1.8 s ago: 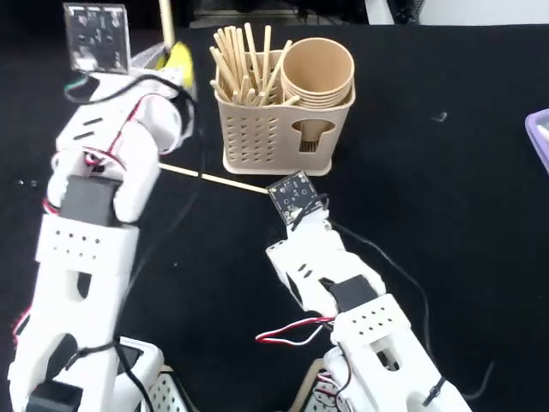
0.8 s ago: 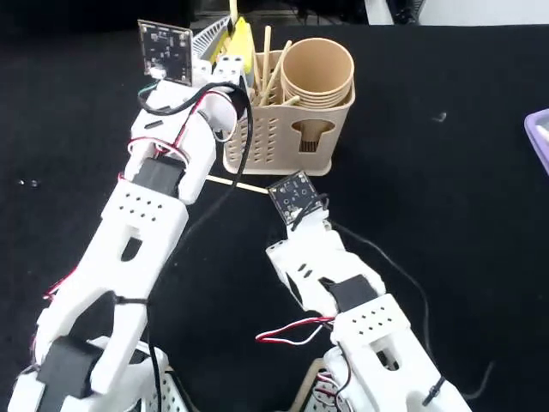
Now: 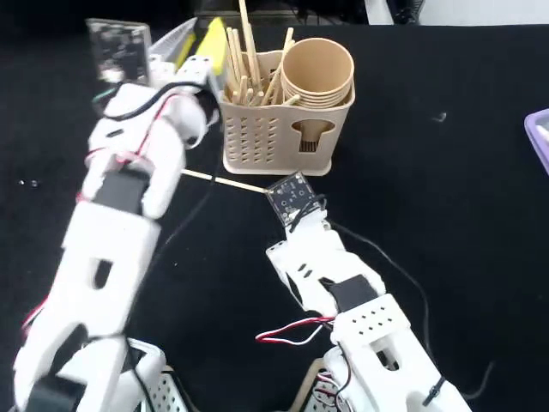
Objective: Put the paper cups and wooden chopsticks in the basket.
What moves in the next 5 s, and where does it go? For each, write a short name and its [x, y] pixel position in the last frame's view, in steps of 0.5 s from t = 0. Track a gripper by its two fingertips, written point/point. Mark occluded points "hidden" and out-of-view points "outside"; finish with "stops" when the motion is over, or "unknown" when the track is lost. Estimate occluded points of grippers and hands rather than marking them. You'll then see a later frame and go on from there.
wooden chopstick: [252, 58] [256, 81] stops
wooden chopstick: [200, 175] [200, 175] [200, 175] [200, 175] [200, 175] [194, 187] [175, 216] [163, 238] [168, 249] [164, 245] [144, 214]
left gripper: [218, 18]/[196, 18] [100, 167]/[90, 169] [119, 188]/[107, 192] [144, 149]/[128, 166] [143, 147]/[128, 177] [143, 157]/[131, 177] [141, 175]/[134, 181] [149, 188]/[137, 201] [164, 203]/[146, 222] [162, 210]/[151, 219] [137, 178]/[129, 183]
right gripper: [293, 243]/[285, 248] [292, 243]/[283, 248] [281, 247]/[273, 253] [273, 256]/[264, 262] stops

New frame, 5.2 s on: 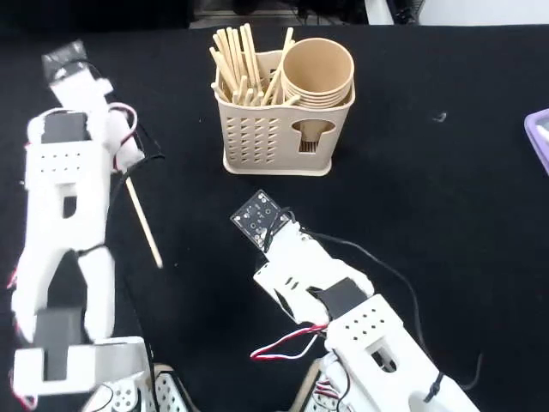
wooden chopstick: [136, 201] [157, 76] [205, 32] [233, 69] [236, 91] stops
left gripper: [128, 165]/[120, 169] [154, 55]/[139, 61] [198, 8]/[181, 13] [251, 9]/[202, 9] [206, 91]/[160, 90] [121, 206]/[108, 209] [147, 260]/[137, 261] [154, 276]/[145, 277] [155, 284]/[147, 285] stops
right gripper: [273, 257]/[264, 263] [273, 257]/[264, 263] [273, 257]/[264, 263] [273, 257]/[265, 263] [284, 251]/[275, 257] [302, 248]/[293, 253] [324, 264]/[315, 267] [334, 271]/[324, 274] [340, 276]/[330, 279] [354, 276]/[345, 278] [363, 276]/[353, 277]

